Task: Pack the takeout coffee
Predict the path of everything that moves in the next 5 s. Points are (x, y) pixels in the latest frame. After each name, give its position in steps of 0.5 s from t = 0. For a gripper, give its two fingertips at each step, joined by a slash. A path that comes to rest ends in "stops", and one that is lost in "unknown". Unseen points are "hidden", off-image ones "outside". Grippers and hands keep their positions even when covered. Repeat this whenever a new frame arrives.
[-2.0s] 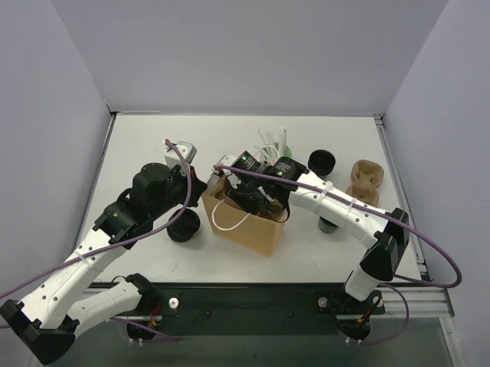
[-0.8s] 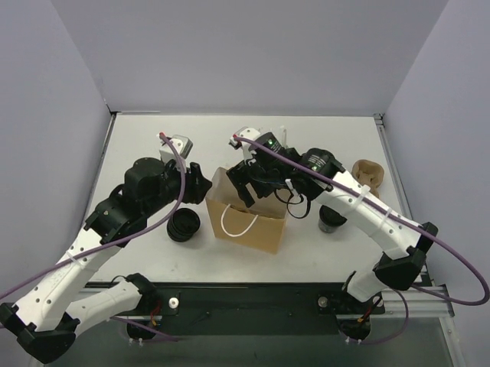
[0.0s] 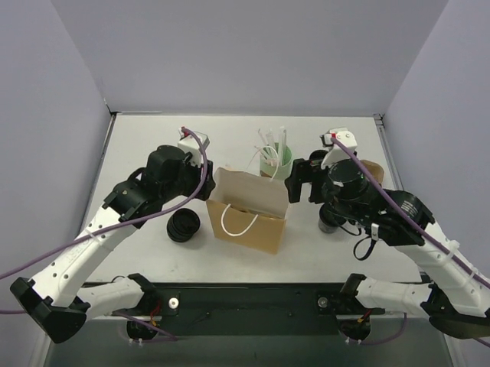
brown paper bag: (249, 211) (249, 211) (247, 211) (243, 211) (242, 211) (241, 209) (240, 208) (239, 207) (245, 203) (245, 202) (248, 197)
cardboard cup carrier: (248, 219) (248, 219) (247, 219) (244, 219) (243, 219) (242, 217) (241, 216) (240, 216) (246, 211) (246, 210) (248, 206)
left gripper: (207, 200)/(215, 185) (206, 194)/(214, 180) (210, 191)/(216, 182) (211, 186)/(215, 183) (212, 187)/(215, 184) (210, 184)/(213, 181) (209, 182)/(212, 179) (209, 180)/(212, 177) (212, 183)/(220, 174) (209, 183)/(215, 176) (210, 180)/(218, 171)
right gripper: (292, 203)/(312, 203) (324, 213)/(343, 216) (311, 211)/(328, 217) (298, 210)/(316, 213) (273, 205)/(287, 207) (271, 202)/(281, 205) (272, 201)/(279, 203) (273, 200)/(279, 203) (284, 192)/(289, 194) (285, 191)/(289, 194) (288, 189)/(293, 191)

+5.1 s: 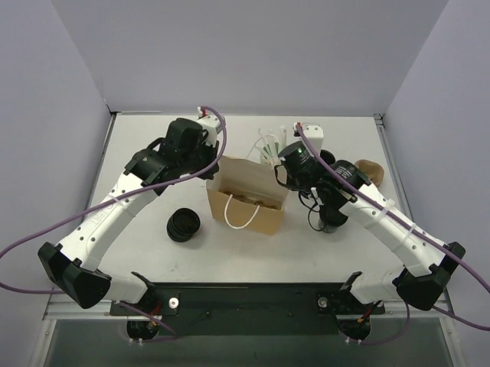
brown paper bag: (249, 196) (248, 197) (250, 206) (246, 214) (242, 221) (241, 224) (240, 223) (245, 221) (246, 215) (244, 206) (243, 206)
cardboard cup carrier: (248, 206) (250, 202) (251, 209) (250, 213) (248, 217) (248, 218) (248, 217) (246, 219) (245, 224) (244, 219) (244, 218)
left gripper: (211, 180)/(218, 171) (207, 201)/(216, 184) (214, 199)/(215, 195) (210, 205)/(211, 202) (206, 211)/(206, 208) (206, 216)/(206, 213) (209, 216)/(208, 213) (213, 211)/(212, 208) (214, 213)/(215, 207) (207, 204)/(216, 188) (207, 189)/(215, 174)
right gripper: (289, 189)/(293, 190) (277, 195)/(292, 196) (317, 199)/(334, 203) (317, 199)/(333, 203) (316, 199)/(331, 203) (292, 212)/(308, 220) (274, 212)/(293, 227) (245, 208)/(261, 233) (273, 208)/(278, 223) (278, 206)/(280, 215) (274, 204)/(277, 209)

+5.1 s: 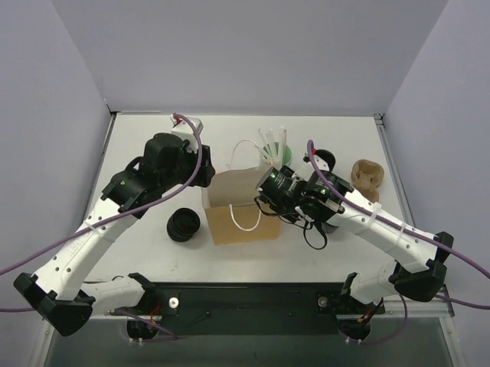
brown paper bag: (243, 206) (268, 228) (285, 238) (284, 234) (287, 225) (287, 225) (287, 224) (283, 218) (269, 212) stops
cardboard cup carrier: (244, 218) (261, 235) (288, 239) (278, 237) (276, 233) (276, 232) (277, 232) (279, 232) (257, 224) hidden hidden
left gripper: (207, 187)/(215, 171) (192, 190)/(203, 171) (193, 203)/(203, 188) (198, 204)/(209, 192) (234, 220)/(240, 214) (250, 220)/(256, 214) (256, 216)/(264, 208) (255, 208)/(257, 203) (246, 201)/(247, 198) stops
right gripper: (273, 203)/(276, 208) (288, 195)/(291, 198) (285, 197)/(289, 201) (284, 196)/(289, 200) (288, 182)/(304, 189) (302, 194)/(323, 198) (307, 200)/(323, 202) (305, 203)/(310, 205) (295, 201)/(298, 204) (293, 203)/(295, 206) (293, 204)/(296, 207)

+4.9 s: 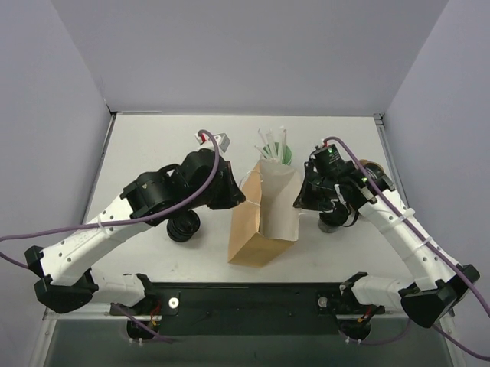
brown paper bag: (265, 214) (270, 215) (266, 211) (269, 200) (268, 190) (268, 180) (269, 192) (269, 209) (265, 211) (262, 213) (267, 216)
cardboard cup carrier: hidden (261, 225) (255, 219) (259, 214) (259, 202) (260, 190) (260, 201) (259, 217) (258, 219) (259, 218) (261, 214)
left gripper: (244, 201)/(246, 198) (246, 199)/(247, 196) (244, 216)/(245, 213) (247, 202)/(248, 199) (249, 188)/(250, 185) (250, 174)/(252, 171) (246, 192)/(247, 189) (240, 204)/(242, 200) (221, 197)/(229, 181) (209, 192)/(222, 169) (225, 204)/(238, 186)
right gripper: (293, 205)/(296, 207) (292, 202)/(294, 205) (289, 203)/(291, 207) (292, 191)/(294, 195) (291, 178)/(293, 182) (290, 165)/(293, 168) (288, 182)/(291, 185) (291, 199)/(294, 202) (283, 198)/(286, 201) (276, 196)/(280, 198) (278, 196)/(283, 198)

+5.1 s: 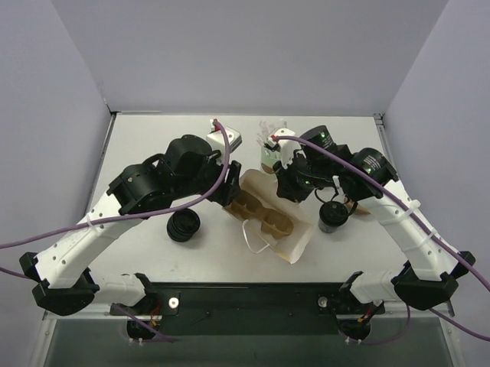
brown paper bag: (268, 216) (267, 216) (269, 216) (261, 222) (260, 225) (257, 226) (256, 229) (257, 229) (258, 229) (254, 233) (250, 237)
cardboard cup carrier: (262, 213) (264, 219) (270, 210) (265, 214) (263, 216) (259, 221) (258, 227) (258, 228) (259, 228) hidden hidden
left gripper: (227, 206)/(240, 189) (228, 205)/(235, 194) (232, 203)/(233, 200) (228, 205)/(229, 201) (225, 208)/(226, 205) (222, 213)/(223, 210) (220, 221)/(221, 218) (221, 223)/(222, 220) (223, 223)/(224, 220) (220, 221)/(220, 217) (216, 218)/(216, 215)
right gripper: (278, 196)/(283, 198) (275, 196)/(291, 206) (273, 192)/(294, 205) (270, 193)/(293, 209) (256, 211)/(277, 227) (244, 220)/(265, 234) (241, 234)/(257, 243) (240, 234)/(256, 243) (242, 229)/(259, 239) (247, 210)/(269, 226) (253, 192)/(280, 212)

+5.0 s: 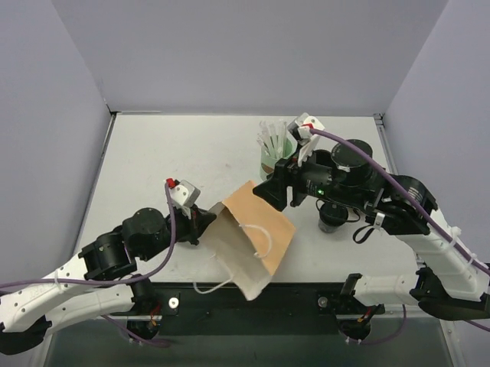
brown paper bag: (250, 238) (253, 227) (249, 234) (245, 236) (252, 219) (252, 217) (251, 217) (248, 217) (236, 216) (230, 218) (231, 222)
cardboard cup carrier: hidden hidden hidden (249, 226) hidden hidden hidden hidden (243, 224) (237, 225) (233, 230)
left gripper: (216, 218)/(216, 215) (222, 213)/(222, 210) (227, 208)/(227, 205) (227, 205)/(230, 201) (219, 192)/(237, 179) (203, 188)/(215, 173) (202, 175)/(214, 159) (200, 166)/(212, 149) (195, 176)/(206, 162) (202, 195)/(213, 187) (210, 217)/(217, 213)
right gripper: (253, 190)/(281, 211) (269, 195)/(289, 216) (268, 192)/(286, 210) (275, 192)/(293, 210) (278, 189)/(295, 205) (282, 179)/(295, 186) (288, 195)/(296, 200) (287, 203)/(291, 207) (269, 184)/(277, 183) (258, 182)/(271, 178) (255, 208)/(264, 218)

